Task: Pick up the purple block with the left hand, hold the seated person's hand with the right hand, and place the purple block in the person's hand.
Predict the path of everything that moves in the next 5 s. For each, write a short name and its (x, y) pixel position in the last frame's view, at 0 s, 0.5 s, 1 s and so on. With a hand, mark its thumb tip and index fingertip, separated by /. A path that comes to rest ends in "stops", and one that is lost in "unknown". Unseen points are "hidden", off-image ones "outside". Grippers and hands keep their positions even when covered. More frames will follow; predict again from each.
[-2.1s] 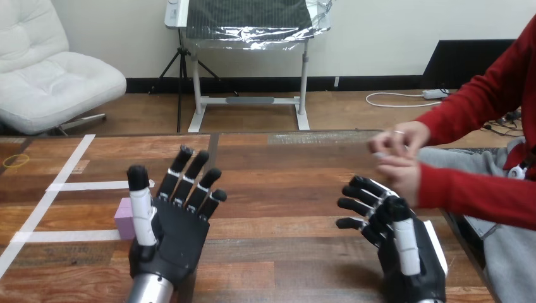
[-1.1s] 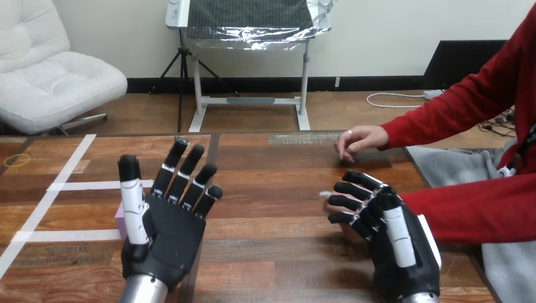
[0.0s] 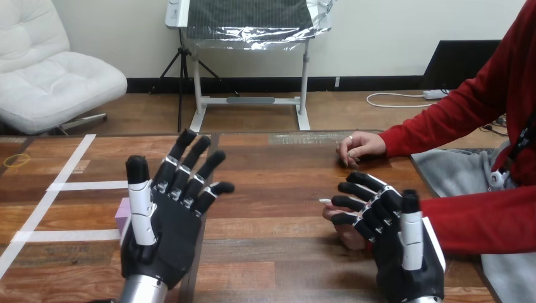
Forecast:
left robot hand: (137, 160)/(189, 132) (134, 158)/(183, 130) (125, 148)/(168, 119) (126, 129)/(151, 96) (133, 115)/(141, 78) (166, 123)/(158, 83) (189, 128)/(167, 84) (199, 138)/(172, 89) (205, 153)/(178, 103) (206, 168)/(178, 119) (198, 177)/(172, 131)
right robot hand: (410, 194)/(349, 177) (428, 197)/(351, 173) (431, 199)/(350, 173) (431, 199)/(350, 173) (431, 199)/(350, 172) (427, 200)/(348, 171) (426, 201)/(348, 169) (430, 201)/(349, 169) (436, 201)/(352, 168) (444, 201)/(355, 167) (453, 200)/(360, 163)

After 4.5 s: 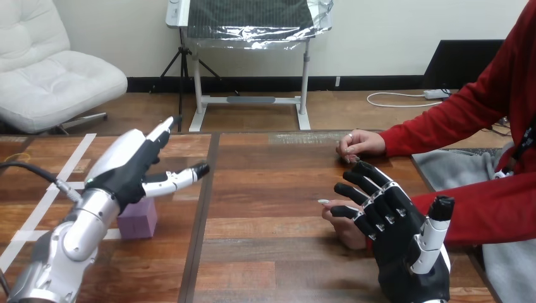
left robot hand: (206, 168)/(178, 119) (198, 177)/(172, 131) (190, 185)/(166, 143) (183, 193)/(159, 153) (178, 200)/(153, 164) (175, 211)/(152, 177) (171, 221)/(155, 184) (166, 228)/(154, 188) (161, 228)/(149, 192) (155, 223)/(143, 193) (151, 221)/(135, 194)
right robot hand: (444, 201)/(355, 167) (453, 200)/(360, 163) (462, 198)/(365, 159) (469, 198)/(369, 156) (471, 199)/(370, 157) (470, 200)/(370, 157) (469, 200)/(369, 157) stops

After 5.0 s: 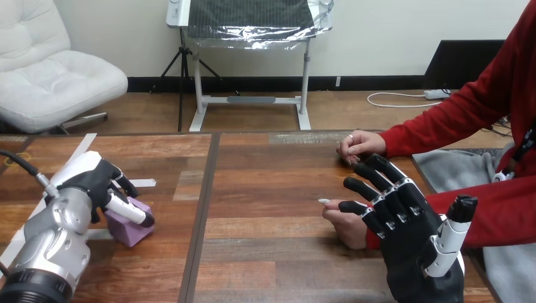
purple block: (129, 222) (132, 222) (137, 217) (147, 212) (155, 206) (159, 199) (162, 195) stops
left robot hand: (151, 221)/(135, 194) (155, 221)/(138, 193) (160, 217)/(143, 188) (170, 214)/(154, 185) (179, 209)/(162, 180) (185, 201)/(167, 172) (187, 197)/(169, 167) stops
right robot hand: (466, 200)/(367, 158) (461, 199)/(365, 159) (456, 200)/(363, 161) (459, 191)/(370, 153) (464, 175)/(382, 136) (474, 147)/(401, 104) (495, 111)/(434, 62) (454, 103)/(429, 43) (397, 137)/(402, 55) (383, 180)/(386, 92) (386, 203)/(381, 116)

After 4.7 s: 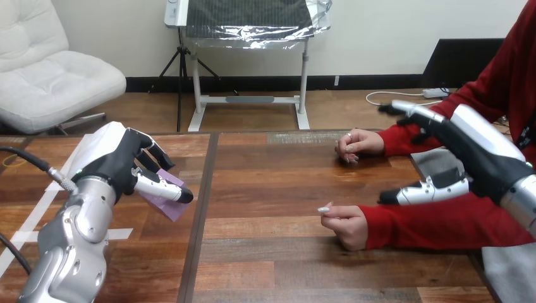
right robot hand: (382, 198)/(380, 108) (389, 207)/(381, 122) (398, 218)/(382, 138) (408, 232)/(386, 156) (415, 247)/(389, 174) (413, 262)/(391, 191) (418, 254)/(395, 191) (416, 248)/(399, 192) (412, 242)/(402, 194) (406, 239)/(404, 196) (400, 239)/(404, 198)
human hand on the left: (319, 210)/(322, 220) (317, 210)/(321, 220) (315, 210)/(320, 220) (315, 210)/(319, 220) (314, 209)/(319, 219) (313, 208)/(318, 219) (315, 208)/(320, 219) (316, 206)/(321, 217) (314, 207)/(320, 217) (311, 208)/(317, 218) (308, 210)/(315, 220)

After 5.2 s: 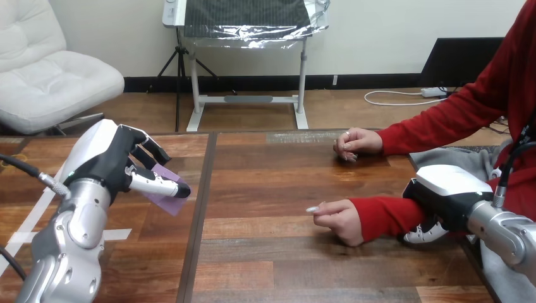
purple block: (165, 189) (176, 187) (186, 183) (197, 184) (213, 189) (228, 187) (241, 177) (250, 163) (259, 153) (264, 153) (267, 161)
left robot hand: (188, 191)/(167, 161) (196, 188)/(175, 158) (205, 183)/(184, 154) (215, 184)/(193, 157) (230, 189)/(207, 162) (246, 185)/(223, 159) (259, 175)/(236, 150) (267, 161)/(243, 136) (274, 151)/(250, 127) (278, 152)/(254, 128) (281, 160)/(259, 137)
right robot hand: (399, 239)/(405, 198) (397, 241)/(404, 197) (394, 240)/(402, 193) (385, 227)/(396, 179) (373, 213)/(384, 162) (360, 205)/(372, 154) (349, 201)/(361, 150) (341, 199)/(355, 148) (334, 196)/(348, 146) (333, 196)/(347, 146) (337, 200)/(350, 149)
human hand on the left: (307, 210)/(315, 220) (307, 207)/(314, 218) (305, 203)/(312, 215) (300, 185)/(304, 200) (286, 160)/(286, 185) (274, 148)/(267, 196) (266, 144)/(251, 214) (261, 137)/(246, 192) (259, 130)/(251, 179) (258, 130)/(258, 179) (262, 139)/(263, 186)

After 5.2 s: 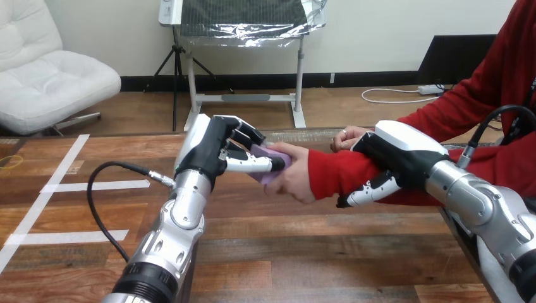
purple block: (268, 165) (276, 173) (277, 172) (277, 170) (278, 170) (278, 173) (279, 175) (283, 180) (291, 186) (306, 189) (310, 190)
left robot hand: (283, 163)/(262, 141) (287, 172)/(270, 148) (284, 162)/(267, 142) (281, 152)/(264, 137) (267, 138)/(255, 128) (238, 123)/(238, 118) (224, 128)/(227, 126) (217, 147)/(222, 142) (219, 158)/(224, 153) (218, 174)/(224, 165) (210, 198)/(220, 182)
right robot hand: (339, 203)/(352, 151) (344, 207)/(356, 155) (340, 207)/(354, 155) (336, 207)/(353, 154) (334, 209)/(350, 155) (329, 210)/(333, 154) (328, 211)/(325, 155) (331, 204)/(328, 155) (341, 186)/(338, 141) (349, 169)/(348, 113) (362, 165)/(350, 90)
human hand on the left: (265, 144)/(265, 189) (270, 153)/(273, 198) (269, 150)/(275, 196) (268, 147)/(276, 194) (270, 147)/(277, 194) (273, 151)/(278, 198) (274, 154)/(279, 201) (277, 159)/(282, 205) (286, 166)/(288, 211) (304, 169)/(300, 215) (312, 172)/(303, 216)

